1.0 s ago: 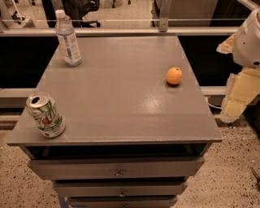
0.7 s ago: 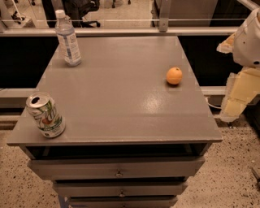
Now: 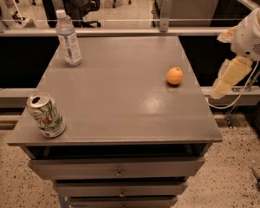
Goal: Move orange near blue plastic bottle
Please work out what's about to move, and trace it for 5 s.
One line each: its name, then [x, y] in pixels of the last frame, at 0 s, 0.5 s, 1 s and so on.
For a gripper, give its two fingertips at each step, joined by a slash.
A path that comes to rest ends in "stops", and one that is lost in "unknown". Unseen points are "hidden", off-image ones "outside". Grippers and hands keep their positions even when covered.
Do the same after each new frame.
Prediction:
orange: [174, 76] [174, 76] [174, 76] [174, 76] [174, 76] [175, 73] [174, 61] [169, 50] [157, 49] [119, 47] [89, 48]
robot gripper with yellow fingers: [214, 96]/[219, 38] [197, 87]/[208, 40] [181, 83]/[196, 45] [173, 86]/[189, 51] [168, 87]/[182, 58] [168, 81]/[175, 64] [168, 68]/[172, 55] [162, 58]/[167, 43] [150, 56]/[156, 42] [112, 55]/[118, 41] [83, 54]/[89, 41]

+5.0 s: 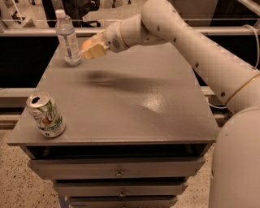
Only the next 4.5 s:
orange: [89, 48] [80, 51] [76, 54] [78, 57] [80, 58] [81, 59] [83, 59] [81, 61] [78, 62] [81, 61]
robot gripper with yellow fingers: [83, 54]/[89, 41] [73, 58]/[80, 45] [69, 61]/[76, 48] [71, 63]/[78, 50] [73, 64]/[80, 51] [74, 65]/[82, 51] [74, 66]/[85, 48] [75, 70]/[96, 41] [84, 67]/[104, 36] [101, 56]/[121, 26]

